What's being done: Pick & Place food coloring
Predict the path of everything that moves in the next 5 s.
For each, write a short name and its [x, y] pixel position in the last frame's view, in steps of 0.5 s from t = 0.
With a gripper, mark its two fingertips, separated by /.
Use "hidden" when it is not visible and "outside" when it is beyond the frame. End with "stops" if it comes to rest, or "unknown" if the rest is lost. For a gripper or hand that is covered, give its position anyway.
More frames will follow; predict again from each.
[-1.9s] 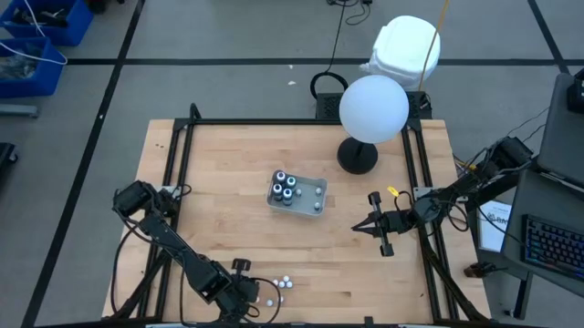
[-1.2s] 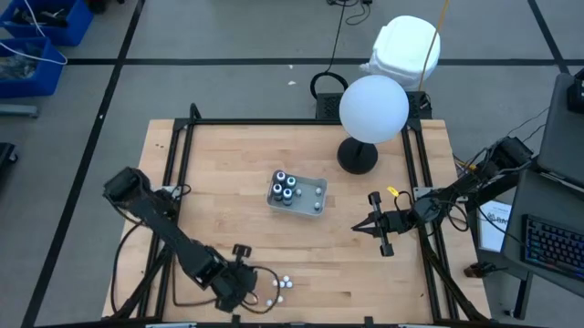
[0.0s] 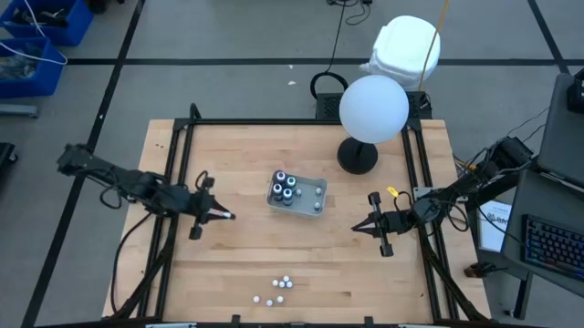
small food coloring bottle with white cap: [221, 214] [235, 211] hidden hidden hidden hidden hidden hidden hidden hidden [320, 199]
robot's left gripper: [230, 212]/[229, 217] [243, 210]/[242, 214] [299, 218]/[298, 223] [321, 194]/[321, 198] [320, 182]/[319, 186] [318, 181]/[318, 185] [319, 186]/[319, 190] [316, 188]/[316, 192] [317, 186]/[317, 194] [318, 177]/[317, 188] [260, 162]/[260, 164]

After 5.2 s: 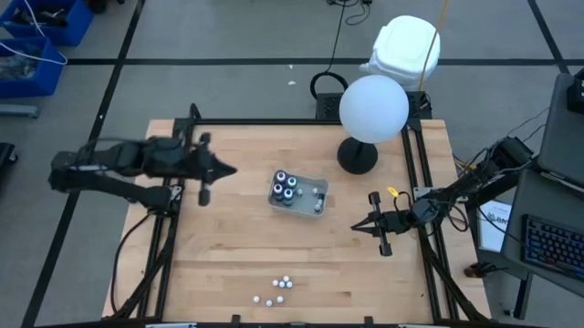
robot's left gripper: [239, 169]/[239, 169] [229, 195]/[229, 195] [231, 189]/[231, 189] [231, 196]/[231, 196] [233, 204]/[233, 204] stops
robot's right gripper: [350, 228]/[350, 228] [350, 227]/[350, 227] [350, 227]/[350, 227] [351, 227]/[351, 227] [350, 227]/[350, 227] [336, 232]/[336, 232] [301, 263]/[301, 262] [288, 292]/[288, 282] [287, 289]/[287, 277] [285, 305]/[286, 293] [288, 293]/[292, 282]

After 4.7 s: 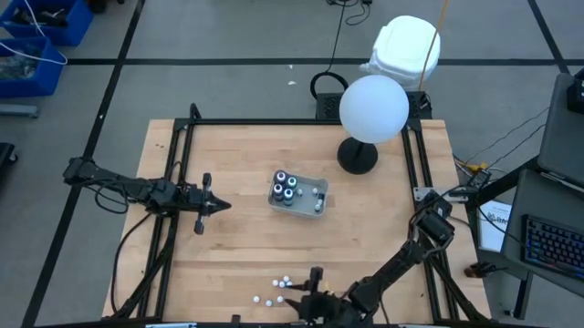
small food coloring bottle with white cap: [289, 284] [289, 284] [289, 284] [289, 284] [291, 283] [292, 282] [299, 271] [304, 235] [308, 205] [327, 194] [349, 185]
robot's right gripper: [285, 297]/[288, 286] [289, 290]/[293, 280] [287, 287]/[291, 277] [287, 287]/[290, 278] [289, 285]/[291, 279] [290, 283]/[291, 280] [297, 274]/[298, 270] [301, 234]/[303, 230] [306, 199]/[308, 196] [316, 194]/[317, 190] [353, 180]/[354, 176]

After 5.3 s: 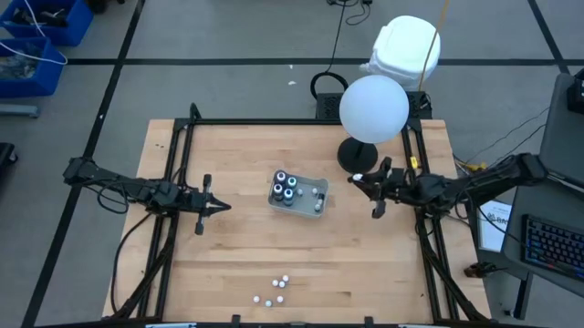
small food coloring bottle with white cap: [360, 179] [318, 187] [304, 190] hidden hidden hidden hidden hidden hidden hidden hidden
robot's right gripper: [353, 178]/[354, 174] [311, 185]/[313, 182] [300, 188]/[301, 185] [303, 187]/[305, 184] [306, 188]/[308, 185] [310, 187]/[312, 184] [310, 183]/[312, 181] [307, 180]/[308, 177] [309, 183]/[311, 180] [311, 188]/[313, 185] [312, 196]/[314, 194]

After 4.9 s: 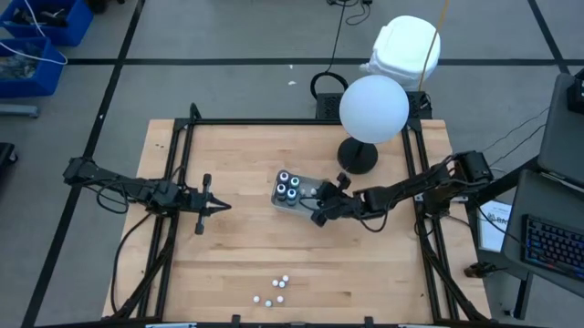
robot's left gripper: [232, 207]/[232, 208] [232, 207]/[232, 208] [232, 207]/[232, 208] [232, 207]/[232, 208] [232, 208]/[232, 208] [232, 208]/[232, 208] [232, 207]/[232, 208] [234, 231]/[233, 231] [249, 280]/[248, 283] [259, 293]/[254, 309] [260, 296]/[256, 309]
robot's right gripper: [312, 194]/[314, 191] [316, 201]/[317, 199] [314, 204]/[317, 200] [314, 202]/[317, 197] [319, 211]/[319, 209] [356, 201]/[356, 201] [365, 207]/[365, 207] [364, 207]/[364, 207] [364, 205]/[364, 205] [358, 204]/[358, 204] [358, 204]/[358, 204]

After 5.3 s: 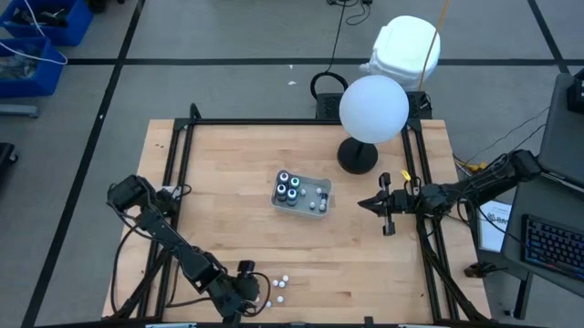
red food coloring bottle with white cap: [256, 299] hidden hidden hidden [242, 271] [225, 232] [233, 211] [287, 205] [317, 193] hidden hidden
robot's left gripper: [261, 294]/[257, 308] [261, 294]/[257, 307] [262, 294]/[259, 307] [260, 298]/[258, 303] [250, 271]/[248, 275] [227, 220]/[226, 225] [235, 207]/[235, 211] [295, 200]/[295, 205] [325, 190]/[325, 194] [321, 185]/[322, 189] [322, 189]/[322, 194]

